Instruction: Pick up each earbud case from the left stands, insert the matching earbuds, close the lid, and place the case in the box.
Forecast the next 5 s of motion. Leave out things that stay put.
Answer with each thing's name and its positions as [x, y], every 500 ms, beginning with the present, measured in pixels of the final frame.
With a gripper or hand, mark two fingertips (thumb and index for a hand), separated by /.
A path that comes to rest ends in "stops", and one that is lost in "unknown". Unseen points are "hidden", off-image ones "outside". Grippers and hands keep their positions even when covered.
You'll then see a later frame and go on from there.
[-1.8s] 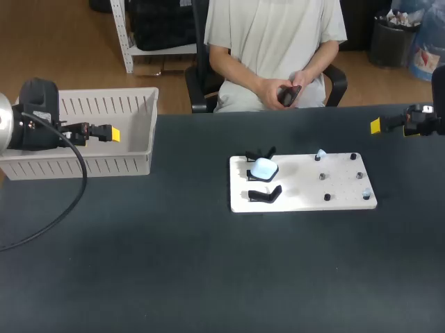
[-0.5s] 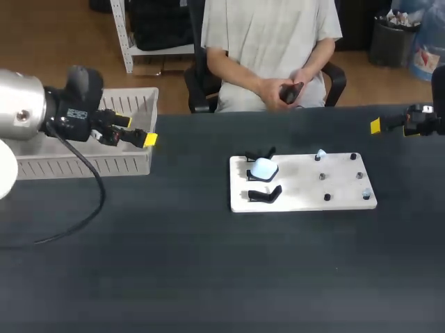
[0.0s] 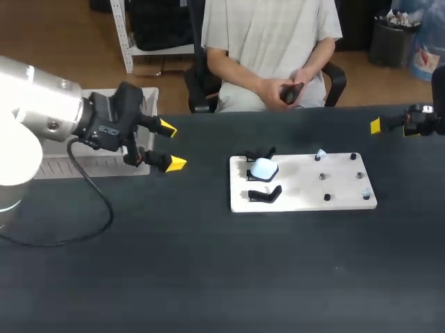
light blue earbud case: [264, 169] [264, 169] [264, 169] [264, 169] [264, 169] [264, 169] [264, 169] [264, 169] [263, 166] [256, 156] [250, 145]
robot's left gripper: [172, 132]/[181, 161] [206, 145]/[210, 174] [232, 152]/[234, 180] [246, 162]/[247, 178] [253, 164]/[254, 177] [256, 162]/[257, 173] [260, 166]/[260, 177] [262, 167]/[262, 177] [263, 168]/[263, 175] [260, 157]/[260, 164] [254, 139]/[255, 147]

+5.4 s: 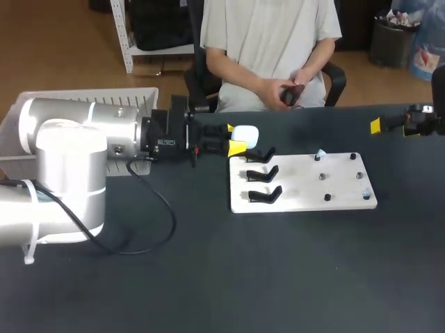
light blue earbud case: [245, 137] [245, 137] [248, 137] [261, 142] [268, 143] [270, 142] [270, 142] [270, 142] [270, 141] stops
black smartphone: [292, 95] [299, 83] [301, 92] [299, 80] [305, 65] [311, 57] [306, 59] [280, 53] [230, 46] [222, 50] [222, 46]
hand on the left: [294, 84]/[291, 108] [293, 78]/[298, 96] [292, 89]/[298, 103] [292, 75]/[294, 89] [298, 60]/[298, 72] [307, 52]/[305, 66] [306, 52]/[301, 71] [288, 48]/[277, 69] [242, 52]/[225, 64] [232, 58]/[215, 65] [232, 54]/[215, 60]
hand on the right: [296, 83]/[294, 105] [296, 69]/[293, 89] [295, 85]/[296, 99] [297, 71]/[294, 86] [308, 55]/[301, 71] [318, 48]/[308, 65] [312, 51]/[302, 68] [324, 56]/[319, 70] [353, 63]/[360, 70] outside outside
robot's left gripper: [244, 136]/[245, 144] [244, 136]/[245, 144] [247, 137]/[248, 144] [262, 141]/[263, 149] [269, 142]/[270, 151] stops
robot's right gripper: [374, 130]/[405, 132] [374, 130]/[405, 132] [372, 128]/[402, 129] [347, 148]/[374, 144] [321, 157]/[346, 149] [309, 157]/[335, 150] [284, 159]/[312, 150] [274, 152]/[303, 144] [274, 147]/[303, 140] [284, 131]/[314, 124] [327, 143]/[360, 132]

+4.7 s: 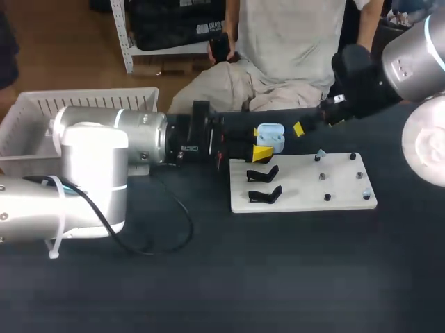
light blue earbud: [366, 193] [366, 193] [366, 193] [366, 193] [366, 193] [366, 193] [368, 193] [368, 191] [368, 186] [357, 164] [312, 141]
black smartphone: [220, 50] [223, 44] [226, 38] [226, 37] [231, 41] [258, 46] [291, 36] [305, 39] [312, 46] [310, 51] hidden
hand on the left: [230, 58]/[213, 64] [233, 52]/[216, 57] [236, 46]/[219, 51] [236, 46]/[220, 51] [240, 50]/[225, 56] [267, 55]/[253, 59] [297, 47]/[284, 48] [311, 50]/[297, 51] [318, 57]/[303, 59] [317, 62]/[300, 66] outside
robot's right gripper: [300, 132]/[330, 122] [340, 157]/[375, 144] [363, 188]/[390, 178] [362, 199]/[387, 189] [363, 198]/[380, 191] [364, 198]/[379, 192] [366, 198]/[379, 193] [369, 197]/[377, 194] [367, 191]/[374, 189] [361, 169]/[369, 167] [308, 144]/[317, 141]

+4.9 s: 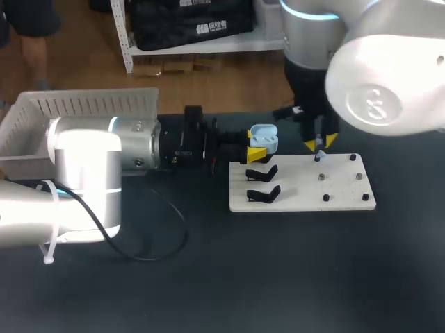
light blue earbud: [318, 142] [286, 135] [282, 131] [277, 130] [273, 129] [269, 129] [268, 133] [269, 135] [272, 136] [274, 138] [274, 139]
black smartphone: hidden hidden hidden hidden hidden [379, 103] [381, 103] [385, 104] [388, 104] [385, 102] hidden
robot's right gripper: [319, 147]/[327, 144] [286, 139]/[294, 136] [283, 136]/[291, 134] [274, 133]/[283, 133] [273, 129]/[281, 129] [269, 131]/[277, 132] [268, 134]/[275, 136] [269, 136]/[277, 137] [273, 138]/[281, 139] [275, 140]/[282, 141] [276, 142]/[283, 143]

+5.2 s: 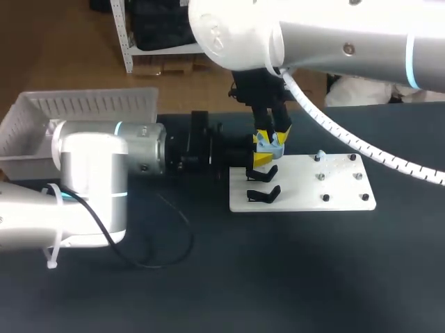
black smartphone: hidden hidden hidden hidden [270, 47] [266, 58] [262, 58] [258, 53] [256, 37] [261, 32] [249, 47]
hand on the left: outside outside outside outside [276, 54]/[262, 58] [274, 65]/[259, 70] [270, 64]/[254, 71] [266, 60]/[250, 67] [264, 48]/[248, 53] [266, 41]/[251, 46] [256, 55]/[241, 60]
robot's right gripper: [276, 142]/[283, 143] [276, 145]/[283, 146] [269, 138]/[287, 141] [305, 127]/[328, 130] [336, 132]/[356, 134] [337, 141]/[355, 141] [325, 149]/[342, 150] [317, 153]/[334, 154] [318, 155]/[333, 156] [320, 156]/[331, 157] [321, 157]/[328, 157]

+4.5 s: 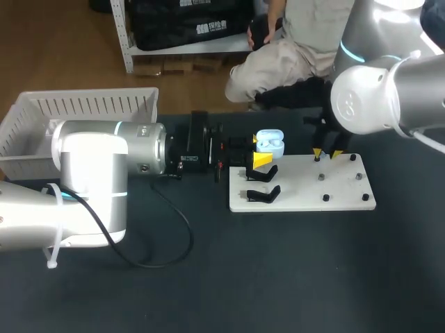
light blue earbud: [321, 154] [324, 150] [327, 146] [336, 134] [341, 136] [342, 138] [338, 128] [315, 118] [296, 111] [290, 111] [279, 119]
black smartphone: [261, 32] [249, 47] [237, 62] [235, 49] [229, 72] [204, 77] [206, 80] [218, 92] [234, 90] [237, 94] [231, 95]
hand on the left: [266, 41]/[251, 46] [256, 55]/[241, 60] [245, 69]/[230, 74] [243, 58]/[230, 62] [238, 78]/[223, 83] [214, 85]/[197, 84] [216, 87]/[200, 91] [228, 98]/[210, 104] [233, 98]/[230, 110] [235, 100]/[231, 110] [229, 101]/[225, 110]
robot's right gripper: [320, 156]/[331, 157] [321, 157]/[328, 157] [326, 147]/[332, 148] [334, 136]/[342, 137] [339, 138]/[347, 139] [340, 139]/[349, 140] [336, 130]/[345, 131] [313, 115]/[322, 114] [293, 114]/[302, 112] [291, 112]/[299, 110] [279, 124]/[288, 121]

